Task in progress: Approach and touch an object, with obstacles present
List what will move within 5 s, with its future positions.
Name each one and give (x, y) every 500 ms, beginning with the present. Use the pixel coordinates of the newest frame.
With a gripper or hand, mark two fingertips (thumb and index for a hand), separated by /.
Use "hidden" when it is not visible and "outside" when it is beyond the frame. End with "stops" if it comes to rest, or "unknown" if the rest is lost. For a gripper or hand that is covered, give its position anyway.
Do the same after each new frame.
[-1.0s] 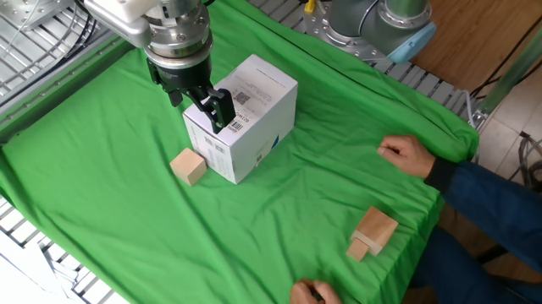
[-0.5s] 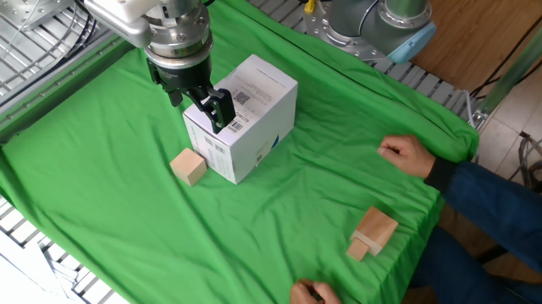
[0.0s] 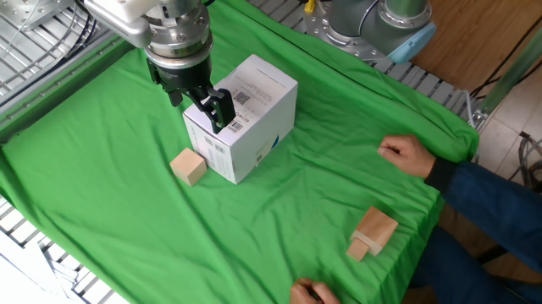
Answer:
gripper: (218, 125)/(181, 101) (212, 109)/(211, 108) (228, 94)/(227, 93) (226, 91)/(225, 90) (211, 105)/(210, 104) (207, 134)/(206, 133) (209, 148)/(208, 148) (200, 137)/(199, 136) (196, 135)/(195, 134) (190, 140)/(189, 139) (194, 142)/(193, 141)

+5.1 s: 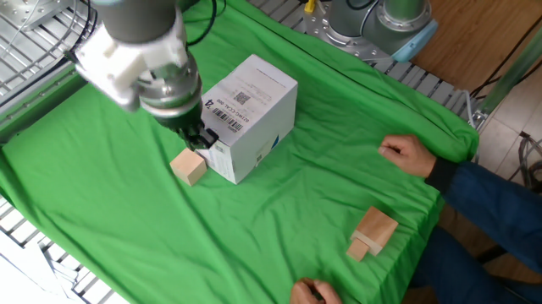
gripper: (196, 143)/(195, 142) (201, 152)/(200, 151) (201, 157)/(201, 157) (197, 163)/(196, 162) (192, 171)/(191, 170) (193, 177)/(192, 176) (194, 181)/(193, 180) (194, 178)/(193, 178) (182, 174)/(181, 173) (185, 178)/(184, 177) (184, 168)/(183, 168)

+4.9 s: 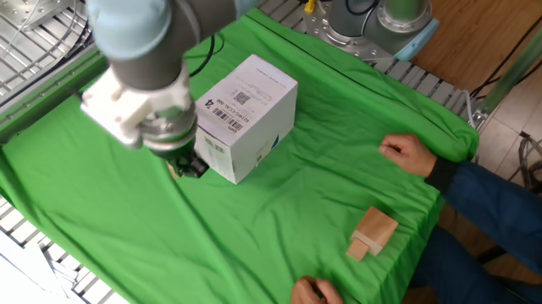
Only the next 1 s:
hand on the left: (317, 281)/(302, 279) (317, 281)/(302, 279) (306, 282)/(290, 267)
gripper: (183, 170)/(183, 169) (182, 160)/(181, 159) (197, 152)/(196, 151)

